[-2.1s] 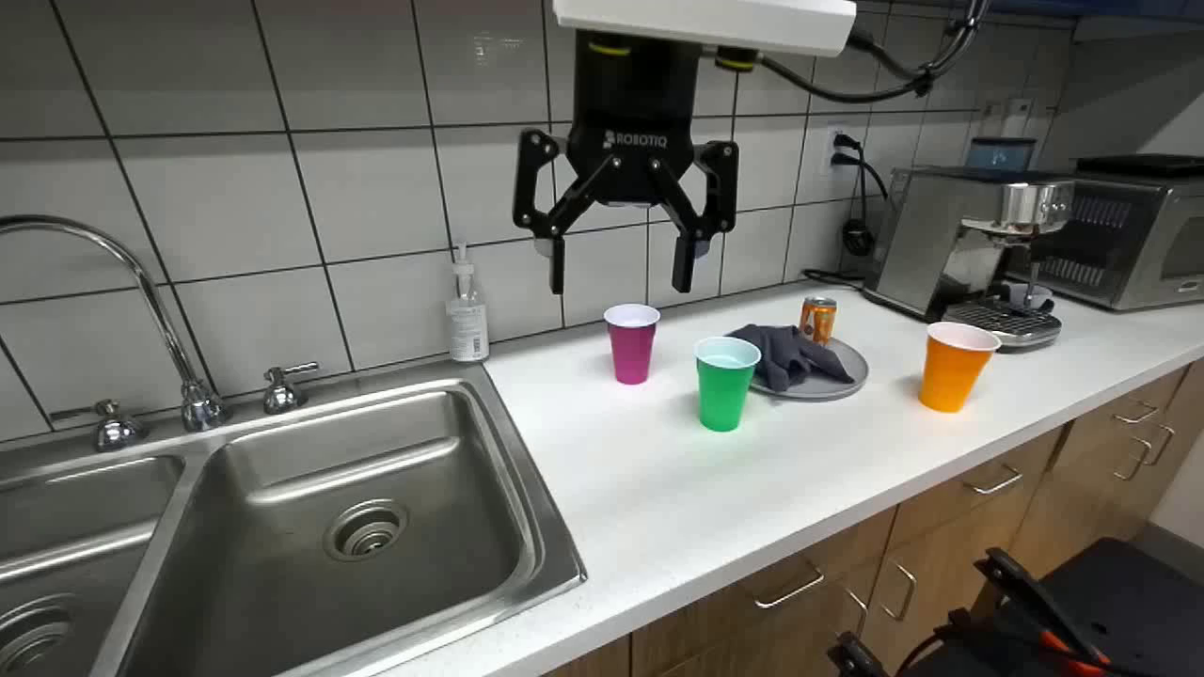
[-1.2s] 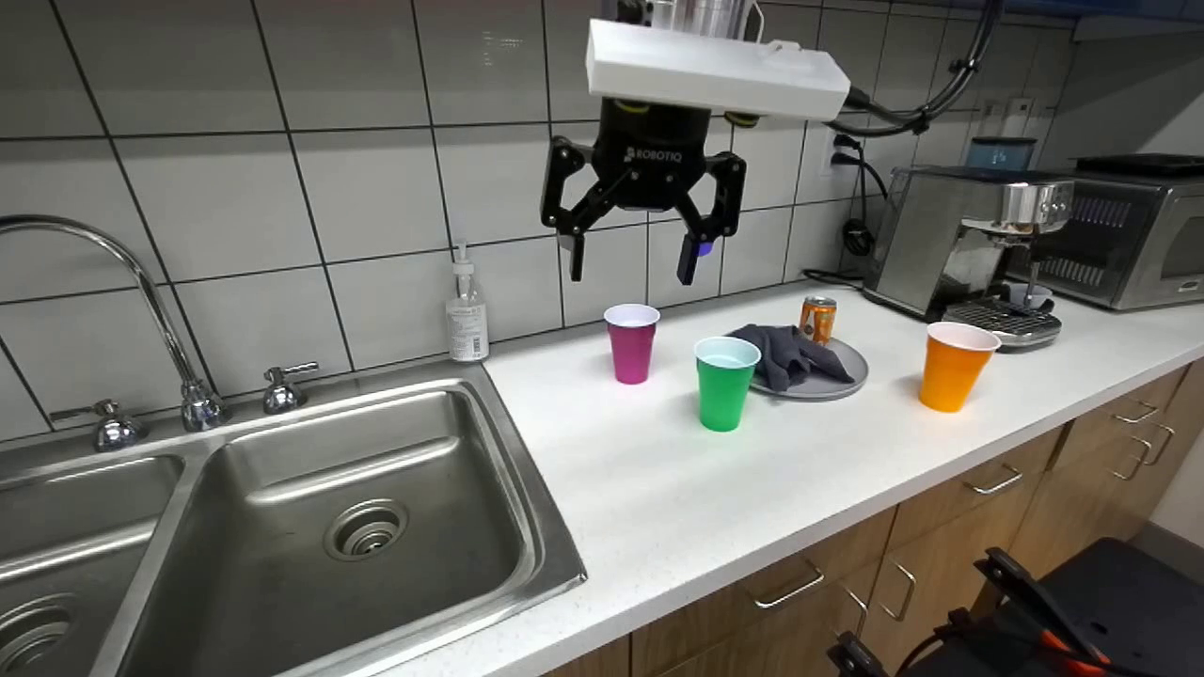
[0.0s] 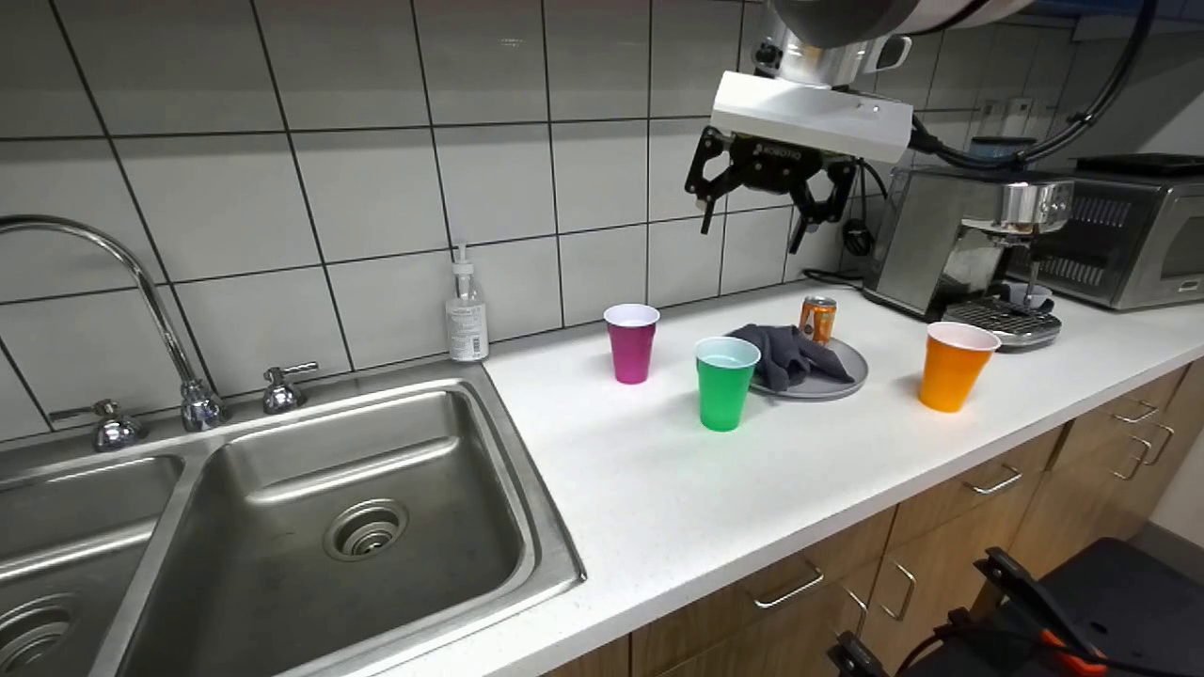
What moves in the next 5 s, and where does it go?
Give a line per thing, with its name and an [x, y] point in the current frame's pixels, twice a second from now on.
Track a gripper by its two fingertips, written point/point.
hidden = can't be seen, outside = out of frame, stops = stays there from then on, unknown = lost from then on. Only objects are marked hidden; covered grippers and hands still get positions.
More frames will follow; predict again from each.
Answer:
gripper: [788, 245]/[708, 230] [815, 257]/[739, 240] [820, 281]/[749, 262] [827, 286]/[761, 268] [822, 297]/[761, 279] [813, 313]/[757, 295] [812, 328]/[759, 311] [813, 344]/[760, 329] [812, 353]/[760, 339] [805, 357]/[754, 345] [802, 358]/[752, 346]

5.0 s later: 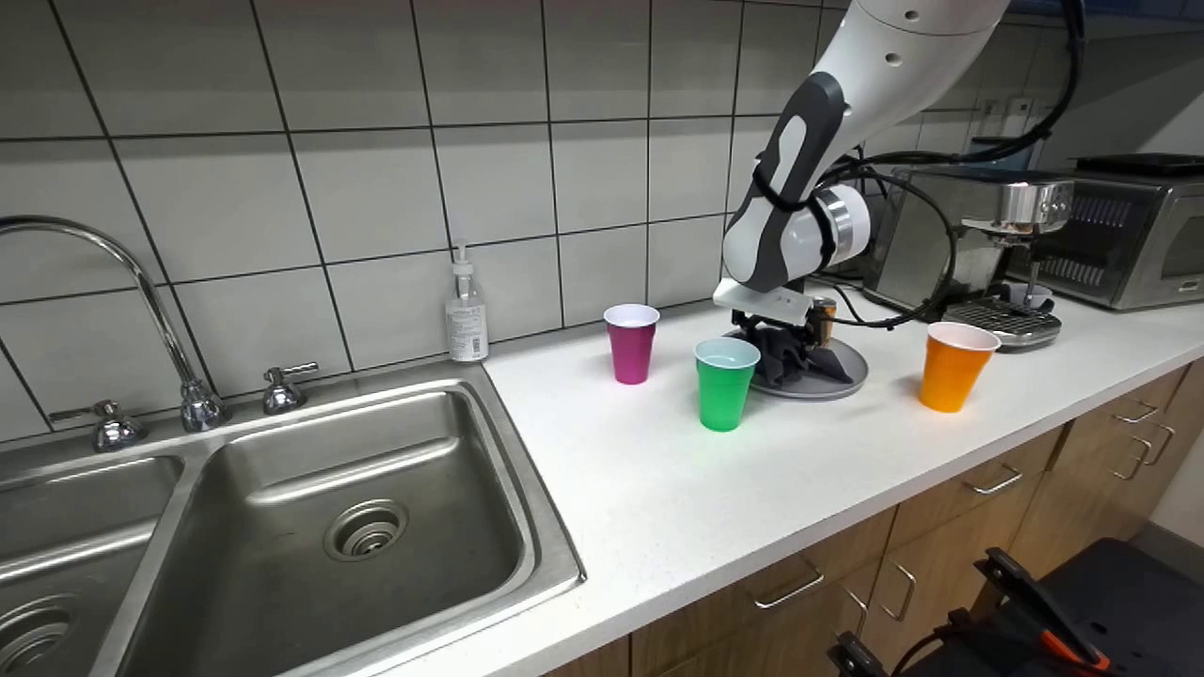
dark grey cloth: [786, 357] [785, 357] [784, 356] [783, 353] [787, 346] [792, 339] [802, 336] [812, 334] [822, 331] [831, 351] [840, 371]
gripper: [802, 358]/[752, 346] [790, 361]/[764, 355] [779, 357]/[774, 356] [779, 344]/[774, 343] [787, 326]/[783, 325] [794, 315]/[789, 314] [805, 313]/[800, 311] [815, 303]/[809, 302] [824, 300]/[818, 298] [836, 322]/[830, 320] [845, 354]/[839, 352]

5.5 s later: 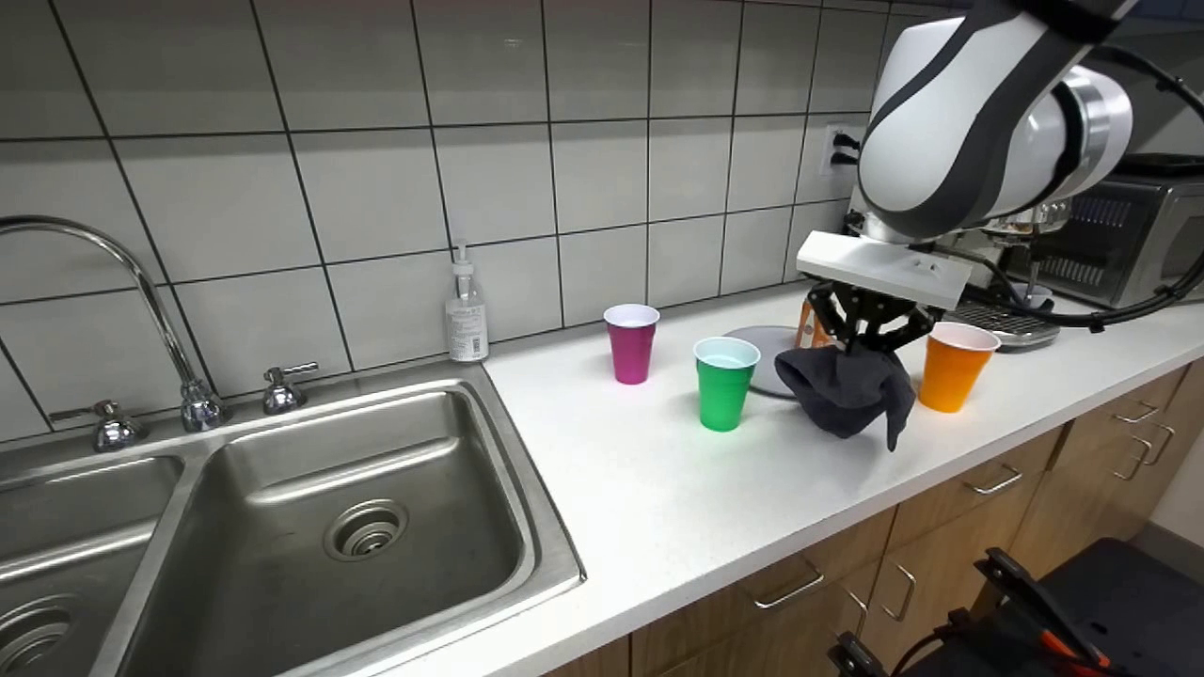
dark grey cloth: [848, 389] [855, 400] [860, 411] [852, 416] [843, 425] [839, 429] stops
gripper: [854, 368]/[847, 366] [863, 385]/[856, 383] [864, 400]/[857, 399] [855, 406]/[849, 404] [841, 414]/[834, 412] [837, 423]/[831, 421] [827, 429]/[820, 427] [846, 427]/[802, 415] [856, 412]/[792, 394] [842, 392]/[779, 375] [836, 374]/[774, 355]

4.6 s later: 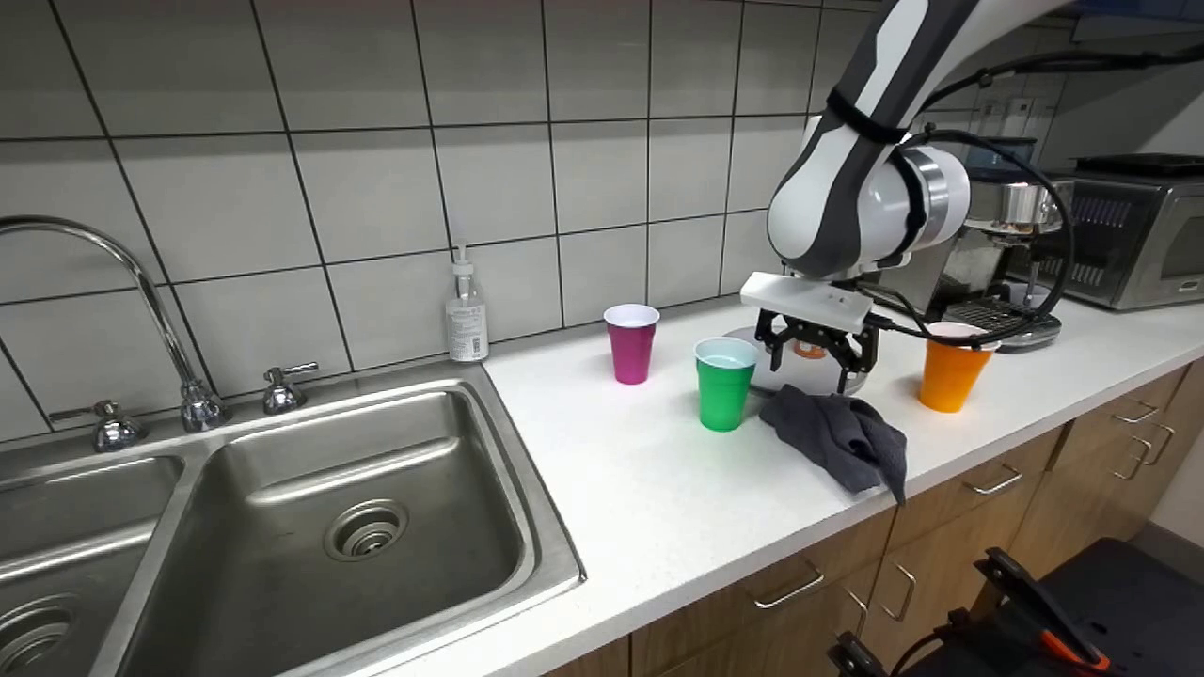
gripper: [840, 389]/[777, 371] [835, 370]/[773, 351] [823, 356]/[761, 336] [815, 344]/[754, 324] [815, 326]/[756, 306] [821, 314]/[764, 294] [824, 306]/[770, 287] [825, 306]/[775, 288] [831, 307]/[782, 290] [840, 312]/[793, 295] [839, 319]/[793, 302]

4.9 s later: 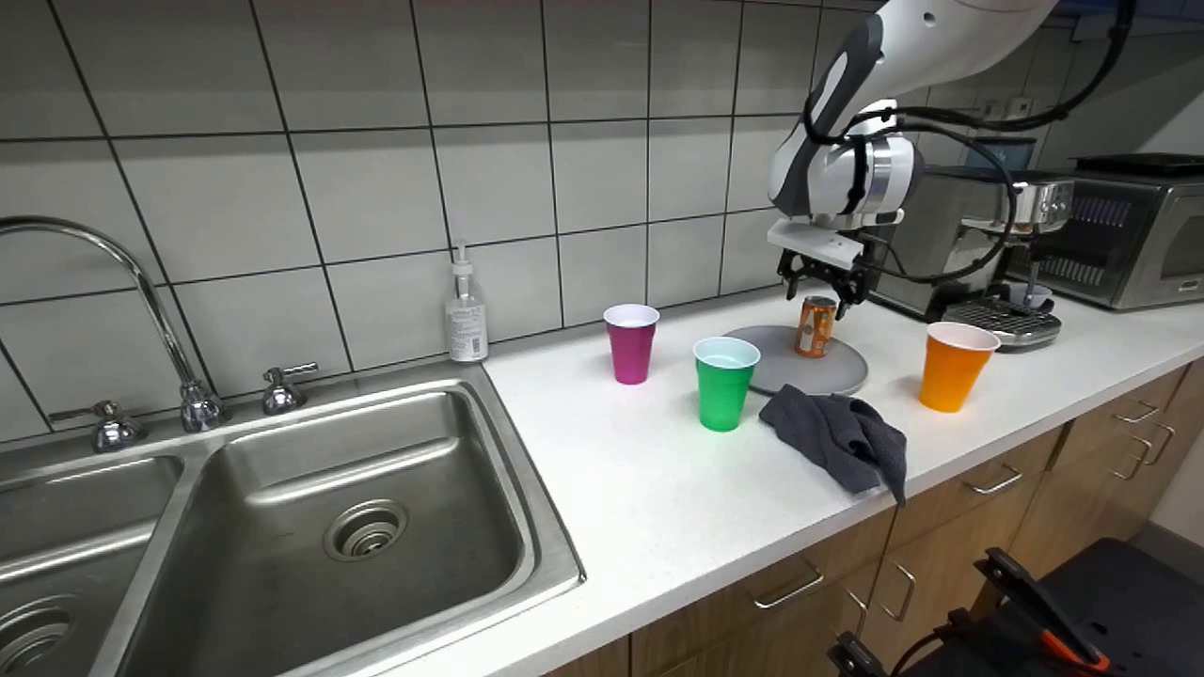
orange soda can: [815, 327] [815, 327] [815, 327] [815, 327] [815, 326] [820, 320] [837, 315] [860, 312] [878, 310] [886, 311] [892, 314]
gripper: [839, 317]/[792, 301] [843, 319]/[797, 302] [836, 321]/[802, 308] [833, 320]/[802, 309] [833, 320]/[802, 308] [836, 312]/[806, 301] [856, 306]/[826, 294] [881, 305]/[850, 292] [900, 304]/[869, 291] [908, 304]/[877, 291] [914, 306]/[883, 293]

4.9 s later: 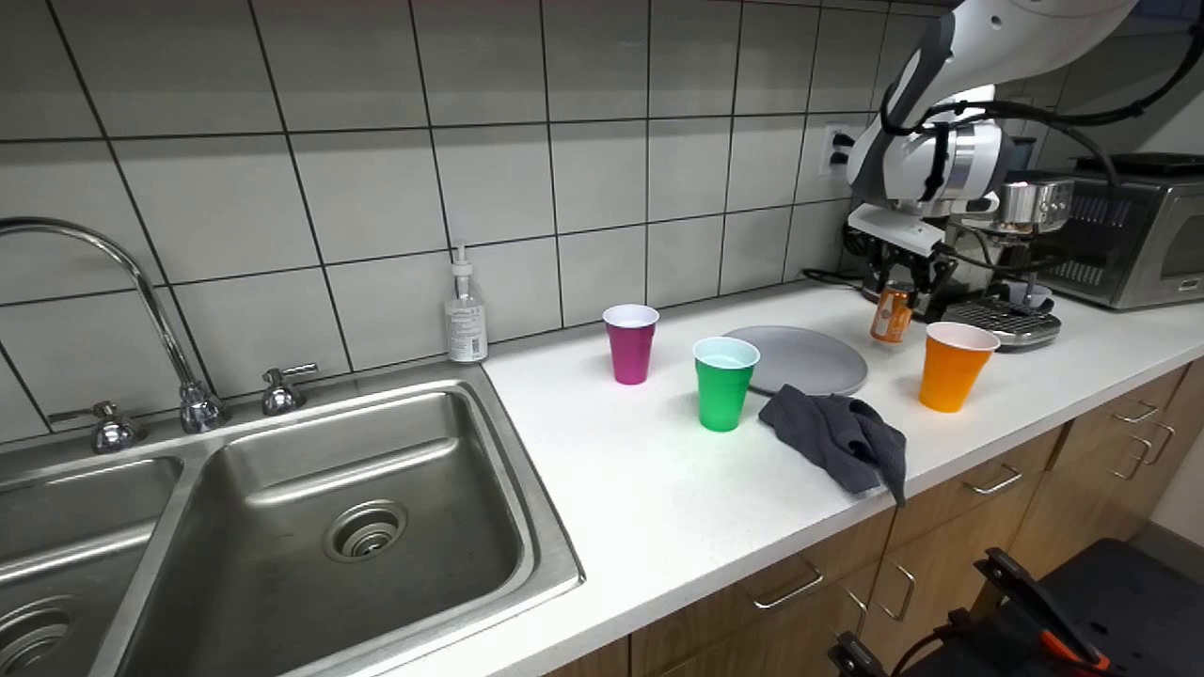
gripper: [914, 306]/[883, 293] [914, 308]/[883, 295] [914, 311]/[883, 298] [914, 314]/[883, 301] [914, 318]/[883, 305] [923, 317]/[879, 299] [925, 312]/[878, 292] [926, 292]/[879, 272] [933, 286]/[882, 266] [942, 297]/[887, 276] [955, 316]/[897, 295]

